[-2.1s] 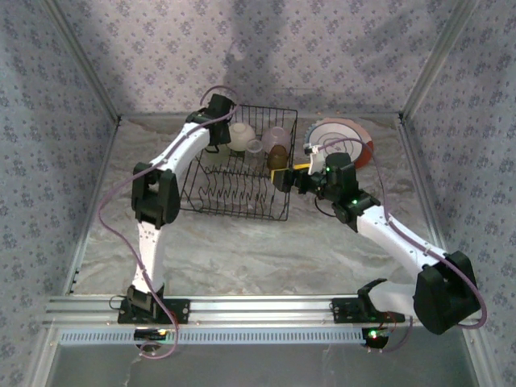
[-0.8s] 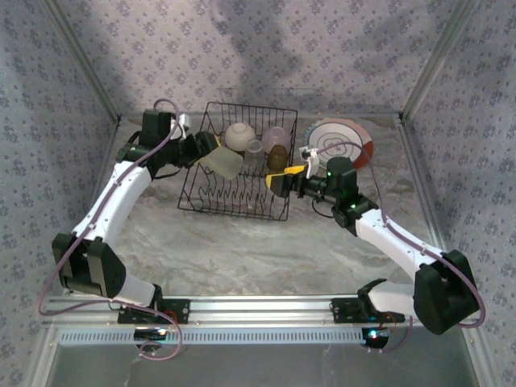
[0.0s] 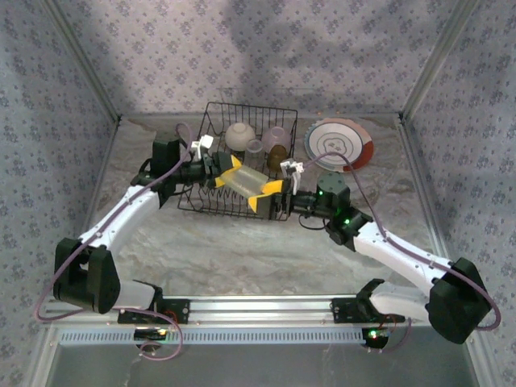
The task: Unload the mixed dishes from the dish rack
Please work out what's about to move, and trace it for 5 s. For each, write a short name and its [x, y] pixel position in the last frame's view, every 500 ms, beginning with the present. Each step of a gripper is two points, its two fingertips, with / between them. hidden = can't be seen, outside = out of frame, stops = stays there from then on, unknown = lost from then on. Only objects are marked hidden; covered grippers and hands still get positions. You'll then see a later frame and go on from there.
pale green tumbler: [244, 181] [242, 180] [239, 179] [238, 178] [238, 178] [239, 178] hidden hidden hidden [335, 175] [333, 181]
robot's left gripper: [234, 175]/[239, 165] [234, 176]/[238, 166] [231, 174]/[235, 164] [228, 173]/[232, 163] [228, 172]/[231, 162] [226, 175]/[232, 159] [215, 172]/[224, 164] [208, 179]/[220, 178] [209, 183]/[221, 186] [211, 185]/[222, 191] [211, 185]/[223, 192]
robot's right gripper: [250, 199]/[261, 189] [242, 197]/[251, 190] [243, 190]/[249, 187] [242, 185]/[246, 184] [244, 184]/[245, 184] [244, 185]/[244, 185] [268, 173]/[269, 173] [323, 169]/[323, 169] [330, 176]/[331, 176] [326, 181]/[326, 181] [322, 184]/[322, 184]

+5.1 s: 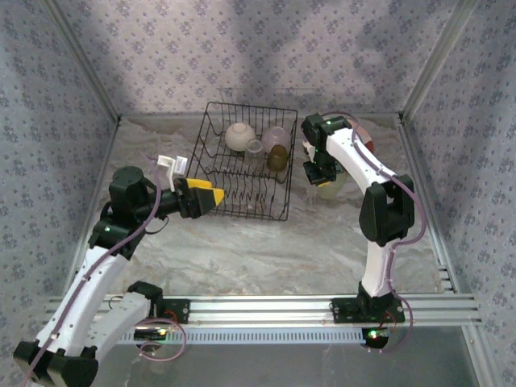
robot's left gripper: [212, 186]/[223, 192] [212, 185]/[222, 193] [212, 185]/[222, 193] [212, 185]/[222, 193] [212, 185]/[222, 193] [212, 186]/[223, 193] [213, 192]/[228, 196] [224, 182]/[245, 183] [238, 157]/[265, 160] [238, 145]/[263, 148] [241, 146]/[264, 149]
robot's right gripper: [321, 184]/[322, 184] [321, 185]/[322, 185] [321, 186]/[321, 185] [319, 185]/[322, 184] [316, 183]/[324, 181] [312, 172]/[327, 167] [303, 179]/[333, 168] [305, 198]/[335, 189] [307, 207]/[336, 200] [304, 209]/[331, 201] [300, 206]/[327, 199]

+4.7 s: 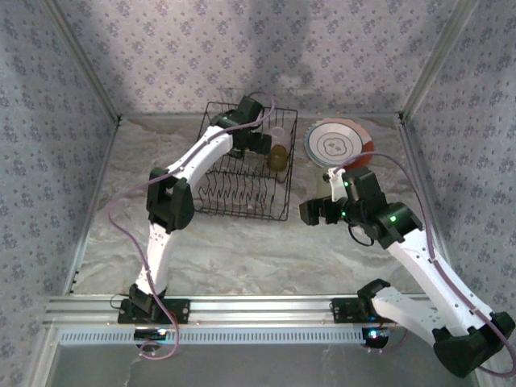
clear glass: [254, 153] [254, 153] [254, 153] [254, 153] [254, 152] [253, 150] hidden [239, 165] [249, 169] [261, 173] [263, 174]
robot's left gripper: [240, 144]/[263, 147] [241, 147]/[263, 149] [244, 146]/[262, 148] [246, 147]/[260, 148] [246, 148]/[260, 150] [241, 143]/[255, 145] [228, 151]/[243, 150] [222, 163]/[233, 158] [238, 168]/[242, 159] [253, 172]/[254, 163] [256, 177]/[257, 168]
robot's right gripper: [303, 208]/[330, 201] [297, 207]/[322, 200] [294, 207]/[318, 198] [295, 207]/[318, 197] [294, 208]/[317, 198] [294, 209]/[317, 199] [293, 208]/[315, 198] [287, 206]/[307, 196] [275, 201]/[292, 192] [265, 194]/[280, 186] [260, 190]/[272, 185]

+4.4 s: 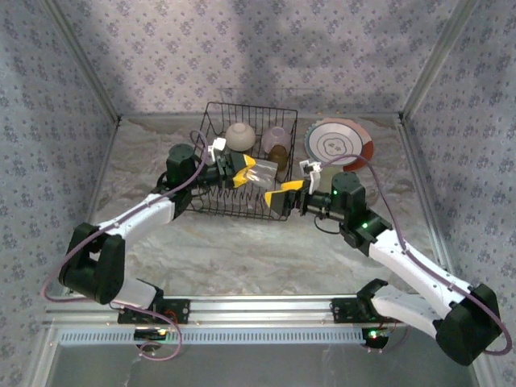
clear glass: [260, 173] [262, 174] [264, 176] [266, 177] [267, 179] [272, 180] hidden hidden [361, 181] [357, 185] [356, 186]
robot's left gripper: [252, 173]/[254, 164] [256, 177]/[257, 168] [257, 180]/[258, 171] [258, 178]/[259, 170] [259, 179]/[259, 170] [256, 183]/[258, 168] [233, 175]/[244, 176] [216, 194]/[231, 204] [205, 202]/[223, 213] stops
robot's right gripper: [266, 195]/[281, 187] [261, 191]/[273, 185] [260, 187]/[269, 184] [262, 185]/[267, 184] [265, 186]/[265, 186] [266, 187]/[266, 187] [315, 171]/[315, 171] [357, 176]/[358, 177] [357, 182]/[358, 183] stops

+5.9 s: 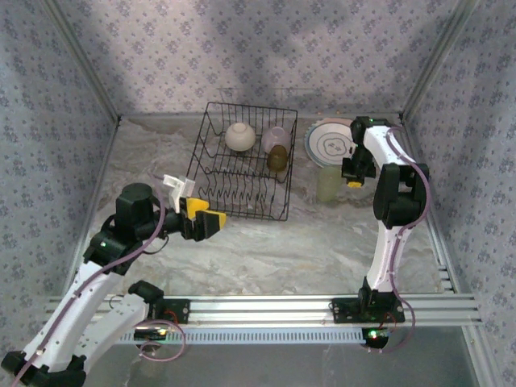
robot's left gripper: [209, 205]/[225, 216] [209, 206]/[225, 216] [209, 206]/[225, 216] [210, 205]/[228, 212] [218, 198]/[238, 202] [235, 185]/[259, 189] [254, 164]/[279, 167] [265, 150]/[288, 154] [265, 149]/[287, 152] [263, 151]/[284, 153] [263, 151]/[280, 153]
robot's right gripper: [353, 186]/[353, 186] [350, 180]/[356, 181] [359, 155]/[365, 156] [352, 144]/[369, 146] [326, 168]/[353, 167] [303, 190]/[326, 182] [300, 197]/[322, 186] [301, 195]/[325, 186] [301, 195]/[325, 186] [297, 196]/[321, 186] [296, 197]/[319, 187]

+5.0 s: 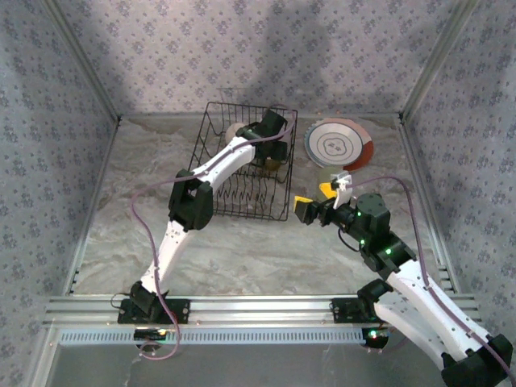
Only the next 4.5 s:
amber cup: [273, 157] [272, 157] [270, 149] [259, 155] [246, 165] [232, 176] [234, 175] stops
robot's left gripper: [262, 151]/[279, 153] [262, 151]/[278, 153] [261, 139]/[276, 140] [251, 139]/[268, 140] [226, 154]/[240, 150] [226, 173]/[232, 163] [235, 174]/[236, 163] stops
robot's right gripper: [296, 197]/[319, 187] [294, 199]/[318, 187] [293, 200]/[316, 188] [292, 202]/[316, 189] [294, 201]/[318, 188] [272, 204]/[292, 190] [246, 197]/[263, 185] [235, 188]/[247, 181] [234, 186]/[242, 183] [236, 185]/[238, 185]

